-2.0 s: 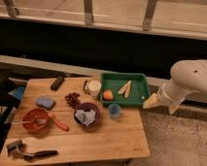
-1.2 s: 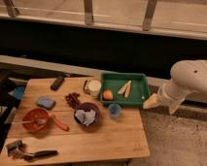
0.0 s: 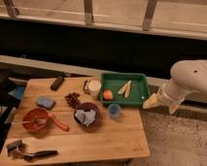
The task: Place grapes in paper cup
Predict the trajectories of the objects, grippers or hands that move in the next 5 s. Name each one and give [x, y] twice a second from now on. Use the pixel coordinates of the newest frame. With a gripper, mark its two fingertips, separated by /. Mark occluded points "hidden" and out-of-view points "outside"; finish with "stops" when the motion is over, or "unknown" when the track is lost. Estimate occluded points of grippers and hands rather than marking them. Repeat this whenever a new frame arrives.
robot's right gripper: [147, 107]/[172, 111] [147, 106]/[172, 111] [138, 102]/[161, 104] [112, 97]/[135, 96] [88, 97]/[111, 93] [89, 96]/[112, 93] [77, 94]/[100, 89] [50, 95]/[74, 87] [46, 97]/[69, 88] [48, 101]/[70, 92] [58, 102]/[78, 95]

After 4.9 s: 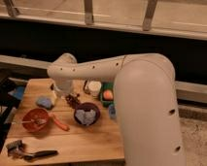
bunch of dark red grapes: [73, 100] [73, 100] [73, 100] [74, 100] [74, 101] [71, 104] [68, 105] [67, 101] [69, 95] [75, 83] [82, 74]
robot's right gripper: [56, 103]/[76, 95] [60, 102]/[80, 95] [64, 101]/[83, 94] [67, 100]/[85, 95] [65, 103]/[82, 99] [65, 106]/[78, 103] [69, 106]/[71, 105] [68, 101]/[69, 101] [70, 94]/[71, 94] [76, 79]/[78, 79] [85, 66]/[86, 66]

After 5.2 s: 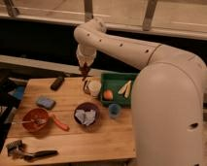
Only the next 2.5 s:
bunch of dark red grapes: [85, 71] [89, 74] [93, 78] [96, 81] [95, 84] [94, 86]
robot's right gripper: [86, 65]/[87, 65] [90, 65]/[92, 65] [95, 70]/[97, 70] [97, 76]/[98, 76] [96, 80]/[99, 80] [90, 83]/[103, 84]

